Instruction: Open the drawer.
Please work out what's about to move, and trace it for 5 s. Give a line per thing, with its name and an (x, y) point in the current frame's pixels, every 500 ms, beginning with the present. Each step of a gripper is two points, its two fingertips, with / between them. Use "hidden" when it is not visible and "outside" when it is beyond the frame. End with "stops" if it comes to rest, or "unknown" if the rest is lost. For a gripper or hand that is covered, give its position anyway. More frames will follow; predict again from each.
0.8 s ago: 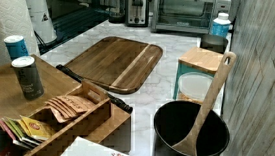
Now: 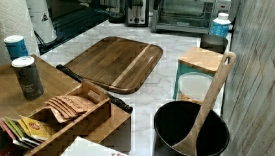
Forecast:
black robot gripper: outside outside outside (77, 55)/(112, 52) (84, 56)/(115, 53) (92, 60)/(118, 57) (94, 73)/(120, 68) (93, 81)/(119, 77) (89, 85)/(116, 83) (87, 89)/(114, 89) (90, 88)/(116, 89)

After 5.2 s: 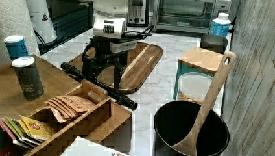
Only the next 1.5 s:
wooden drawer with black handle: (69, 107) (83, 98) (97, 90) (106, 84)
black robot gripper: (91, 87)/(116, 90) (105, 80)/(128, 81) (119, 72)/(140, 73) (127, 67)/(146, 69)

